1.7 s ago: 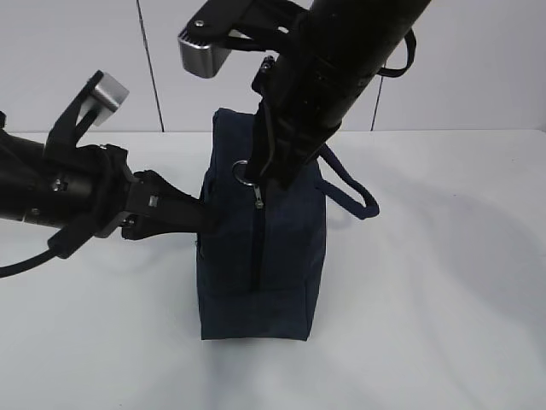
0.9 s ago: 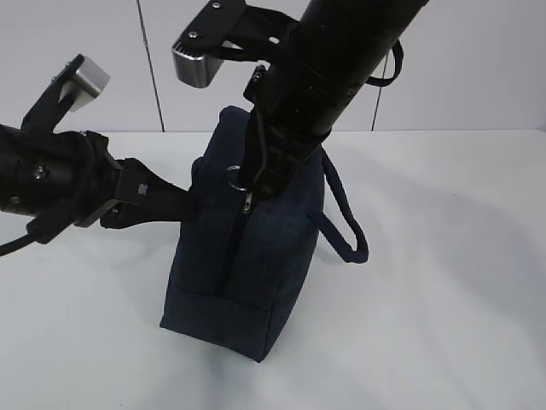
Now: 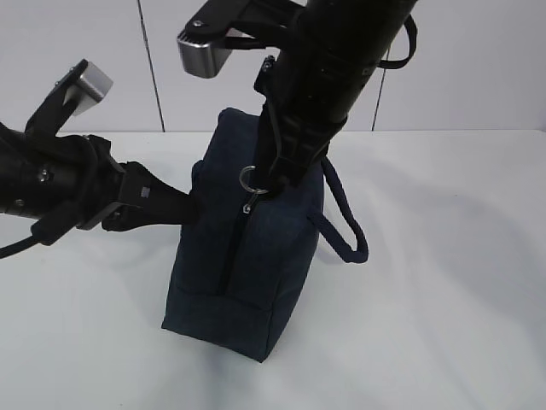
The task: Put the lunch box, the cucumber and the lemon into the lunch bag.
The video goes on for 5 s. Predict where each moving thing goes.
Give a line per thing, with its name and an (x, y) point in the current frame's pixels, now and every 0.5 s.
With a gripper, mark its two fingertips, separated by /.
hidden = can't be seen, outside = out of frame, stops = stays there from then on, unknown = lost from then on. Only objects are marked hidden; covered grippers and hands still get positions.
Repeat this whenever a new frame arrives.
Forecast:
navy lunch bag: (247, 237) (247, 233) (247, 228) (244, 222) (239, 220) (237, 224) (235, 231) (233, 237) (226, 250) (216, 259) (203, 263)
robot's left gripper: (195, 209)/(195, 209) (195, 209)/(195, 209) (196, 213)/(196, 213) (194, 214)/(194, 214) (192, 216)/(192, 216) (187, 243)/(187, 243) (188, 255)/(188, 255) (189, 271)/(189, 271) (178, 301)/(178, 301) (142, 308)/(142, 308) (100, 299)/(100, 299)
robot's right gripper: (267, 181)/(267, 180) (265, 175)/(265, 174) (256, 157)/(256, 157) (247, 136)/(247, 135) (239, 115)/(239, 114) (229, 117)/(229, 116) (220, 136)/(221, 135) (238, 116)/(238, 116) (223, 101)/(223, 101) (228, 110)/(229, 110) (230, 123)/(230, 123)

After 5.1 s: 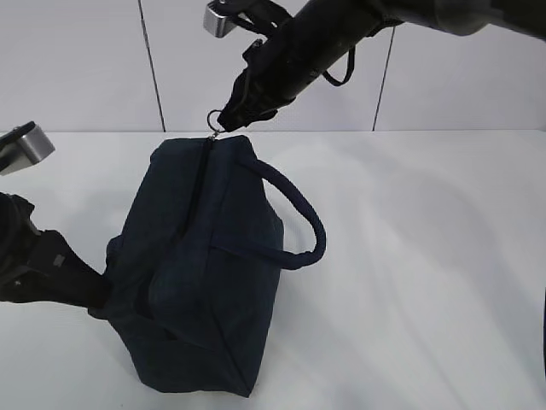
navy lunch bag: (201, 264) (204, 252) (206, 241) (206, 237) stops
robot's left gripper: (100, 298)/(100, 298) (119, 259)/(119, 259) (126, 228)/(126, 228) (125, 220)/(125, 220) (128, 229)/(128, 229) (129, 228)/(139, 226) (116, 186)/(137, 181) (148, 105)/(169, 96) (182, 98)/(201, 90) (198, 116)/(217, 109) (206, 111)/(224, 105)
robot's right gripper: (230, 122)/(230, 121) (241, 108)/(241, 107) (253, 112)/(253, 112) (273, 114)/(273, 114) (271, 129)/(271, 129) (270, 132)/(270, 131) (266, 121)/(266, 121) stops

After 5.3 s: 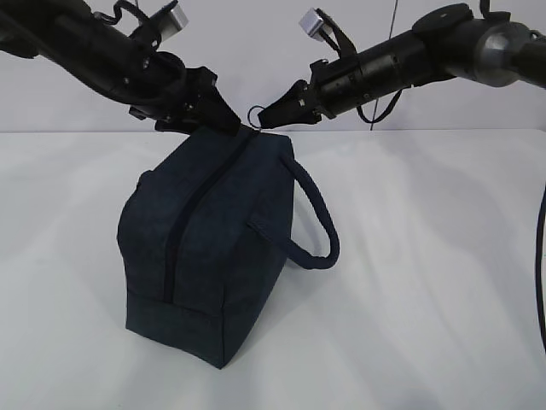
navy lunch bag: (206, 237) (203, 236) (195, 220) (188, 205) (183, 195) (179, 185) (184, 180) (188, 175) (194, 179) (197, 207) (198, 215)
robot's left gripper: (219, 132)/(236, 127) (229, 133)/(230, 133) (226, 120)/(227, 120) (225, 101)/(225, 101) (223, 90)/(224, 90) (223, 88)/(224, 88) (224, 84)/(225, 84) (224, 83)/(225, 83) (229, 77)/(230, 76) (237, 110)/(238, 110) (229, 123)/(252, 111)
robot's right gripper: (265, 120)/(265, 120) (265, 120)/(265, 120) (266, 121)/(267, 121) (272, 121)/(272, 121) (276, 125)/(276, 125) (278, 128)/(278, 128) (277, 129)/(285, 126) (293, 87)/(306, 84) (311, 93)/(327, 90) (323, 78)/(342, 75) (328, 57)/(349, 55)

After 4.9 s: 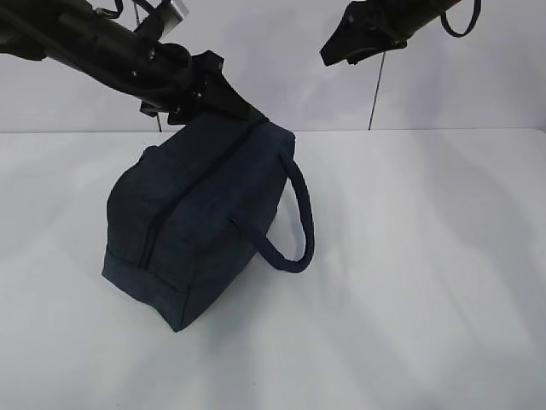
robot's left gripper: (233, 120)/(248, 112) (210, 110)/(236, 93) (105, 82)/(140, 75) outside outside stops
robot's right gripper: (327, 59)/(347, 57) (335, 41)/(358, 38) (334, 57)/(362, 51) (426, 98)/(464, 84) outside outside stops

